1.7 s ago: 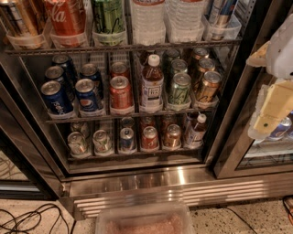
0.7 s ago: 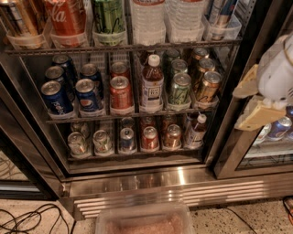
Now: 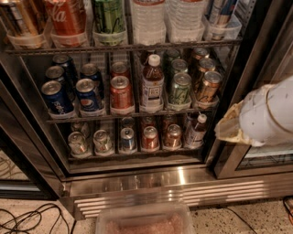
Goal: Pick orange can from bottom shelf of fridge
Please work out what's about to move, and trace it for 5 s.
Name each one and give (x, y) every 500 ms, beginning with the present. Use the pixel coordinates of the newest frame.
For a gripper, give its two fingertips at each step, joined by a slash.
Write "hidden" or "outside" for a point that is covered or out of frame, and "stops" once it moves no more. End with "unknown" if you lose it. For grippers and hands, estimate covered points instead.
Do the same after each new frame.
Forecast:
robot gripper: (217, 138)/(216, 131) (206, 155)/(205, 149) (202, 160)/(201, 154) (199, 161)/(198, 155) (194, 173)/(194, 166) (190, 178)/(190, 171) (187, 165)/(189, 159) (184, 164)/(186, 159) (179, 160)/(183, 155) (177, 156)/(180, 151) (176, 155)/(180, 151)

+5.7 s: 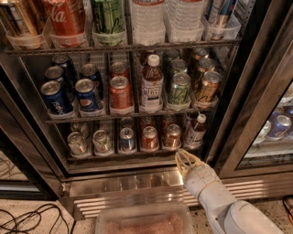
robot gripper: (176, 154)/(180, 150) (175, 155)/(179, 151) (175, 155)/(179, 152) (171, 157)/(182, 150) (167, 156)/(186, 145) (166, 153)/(185, 142) (167, 149)/(185, 138) (165, 142)/(183, 131) (160, 138)/(179, 128) stops

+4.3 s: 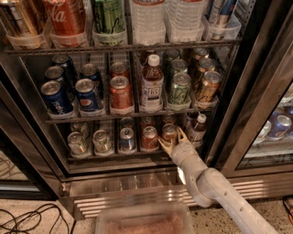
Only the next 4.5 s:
orange can: (169, 135) (172, 136) (174, 136) (176, 137) (175, 137) (173, 138) (172, 142) (169, 148) (163, 156) (159, 159)
orange can: (169, 123) (169, 123) (169, 123) (170, 124) (170, 126) (170, 128) (171, 132) (172, 135) stops
robot gripper: (159, 138)/(178, 127) (161, 139)/(180, 127) (163, 139)/(182, 126) (165, 140)/(183, 126) (164, 141)/(181, 127) (163, 143)/(180, 127) (162, 149)/(178, 130) (159, 157)/(174, 136) (152, 167)/(166, 142) (150, 171)/(162, 146)

